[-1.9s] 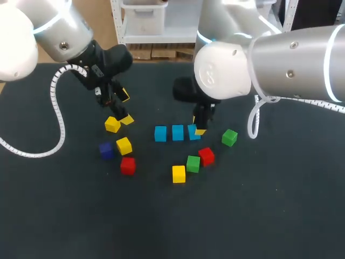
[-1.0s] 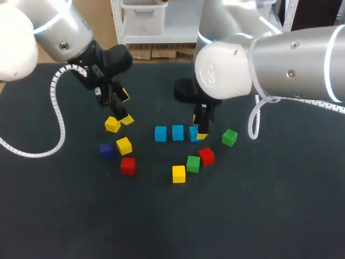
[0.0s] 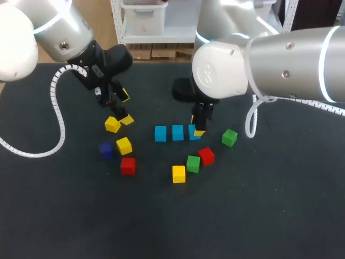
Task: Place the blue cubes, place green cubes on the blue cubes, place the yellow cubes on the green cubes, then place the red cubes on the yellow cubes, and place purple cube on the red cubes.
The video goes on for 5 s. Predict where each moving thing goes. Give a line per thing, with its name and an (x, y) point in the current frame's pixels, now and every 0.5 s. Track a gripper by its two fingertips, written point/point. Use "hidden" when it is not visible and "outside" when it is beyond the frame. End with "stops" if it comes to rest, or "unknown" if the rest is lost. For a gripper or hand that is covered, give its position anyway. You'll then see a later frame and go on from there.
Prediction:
green cube: (230, 138) (230, 138) (230, 138) (230, 138) (230, 138) (230, 138) (230, 138) (229, 138) (226, 118) (212, 115) (199, 113)
robot's right gripper: (198, 134)/(195, 125) (205, 138)/(200, 119) (225, 133)/(215, 115) (239, 130)/(223, 113) (245, 135)/(222, 120) (243, 142)/(218, 126) (237, 138)/(224, 131) (234, 138)/(225, 133) (231, 118)/(225, 112) (218, 114)/(214, 107) (203, 114)/(200, 107)

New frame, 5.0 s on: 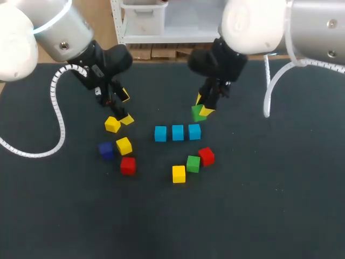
green cube: (199, 113) (191, 118) (188, 122) stops
robot's right gripper: (203, 114)/(200, 107) (193, 119)/(191, 112) (191, 122)/(189, 115) (189, 125)/(188, 119) (188, 126)/(187, 119) (188, 125)/(187, 118) (188, 125)/(187, 118) (188, 125)/(187, 118) (190, 129)/(187, 115) (190, 129)/(187, 114) (191, 131)/(189, 117)

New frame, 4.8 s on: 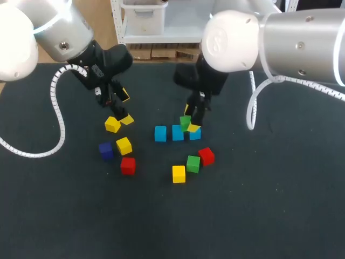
robot's left gripper: (126, 100)/(129, 121) (126, 100)/(129, 121) (126, 100)/(129, 121) (126, 100)/(129, 121) (126, 100)/(129, 121) (126, 100)/(129, 121) (126, 100)/(129, 121) (126, 100)/(129, 121) (126, 100)/(129, 121) (126, 100)/(129, 121) (135, 106)/(135, 130)
robot's right gripper: (191, 130)/(188, 116) (191, 132)/(189, 118) (192, 133)/(189, 118) (195, 134)/(192, 117) (218, 130)/(209, 112) (247, 126)/(232, 108) (260, 130)/(243, 111) (256, 126)/(241, 107) (246, 135)/(238, 112) (247, 140)/(245, 114) (246, 141)/(246, 114)

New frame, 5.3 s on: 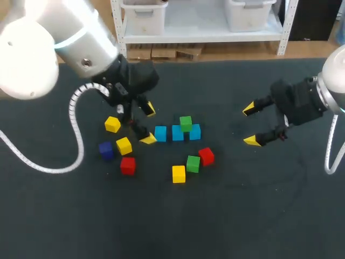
green cube: (193, 164) (193, 164) (193, 164) (193, 164) (193, 164) (193, 164) (194, 164) (183, 151) (172, 138) (167, 126) (169, 122)
robot's left gripper: (151, 114)/(152, 140) (182, 128)/(182, 157) (207, 146)/(204, 174) (209, 143)/(208, 170) (200, 144)/(200, 170) (191, 148)/(192, 174) (193, 158)/(193, 167) (190, 152)/(191, 161) (172, 133)/(173, 142) (166, 119)/(166, 128) (165, 112)/(166, 120)

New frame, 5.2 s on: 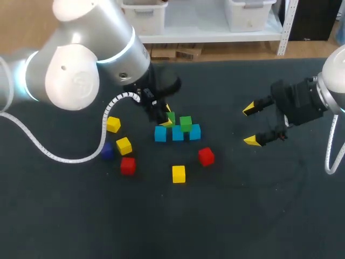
robot's left gripper: (167, 113)/(168, 122) (169, 116)/(170, 125) (169, 119)/(170, 128) stops

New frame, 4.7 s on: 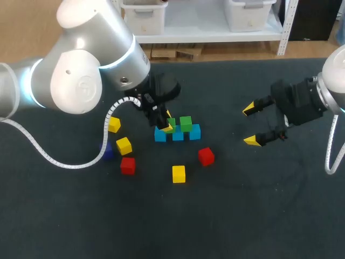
robot's left gripper: (168, 120)/(169, 128) (168, 119)/(169, 130) (167, 117)/(168, 129) (168, 117)/(168, 128) (167, 116)/(168, 128) (162, 106)/(164, 132) (138, 110)/(142, 136) (119, 121)/(127, 145) (117, 125)/(125, 144) (116, 133)/(124, 150) (120, 140)/(123, 148)

